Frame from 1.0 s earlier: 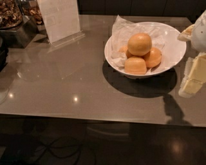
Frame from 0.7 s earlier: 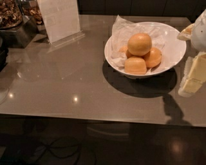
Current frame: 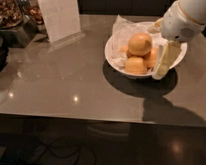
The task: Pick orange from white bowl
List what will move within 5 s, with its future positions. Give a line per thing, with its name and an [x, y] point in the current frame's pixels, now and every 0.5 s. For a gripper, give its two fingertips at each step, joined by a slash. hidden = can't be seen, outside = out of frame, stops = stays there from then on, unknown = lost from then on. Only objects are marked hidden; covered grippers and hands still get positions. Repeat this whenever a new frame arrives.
orange: [140, 44] [140, 44] [140, 44] [140, 44] [140, 44] [140, 44] [140, 44] [140, 44] [139, 44] [139, 37] [144, 36]
robot gripper: [156, 77]/[149, 31] [148, 72]/[141, 29] [143, 67]/[136, 25] [138, 61]/[129, 23] [136, 60]/[128, 26] [138, 62]/[131, 30] [139, 61]/[134, 34] [139, 60]/[134, 34] [138, 59]/[134, 34] [137, 49]/[133, 28] [141, 46]/[137, 27]

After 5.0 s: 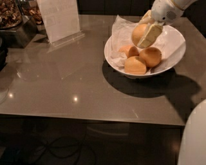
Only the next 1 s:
orange: [144, 36] [150, 41] [158, 40]
robot gripper: [141, 46]/[137, 27] [146, 51]/[143, 32] [154, 52]/[150, 31]

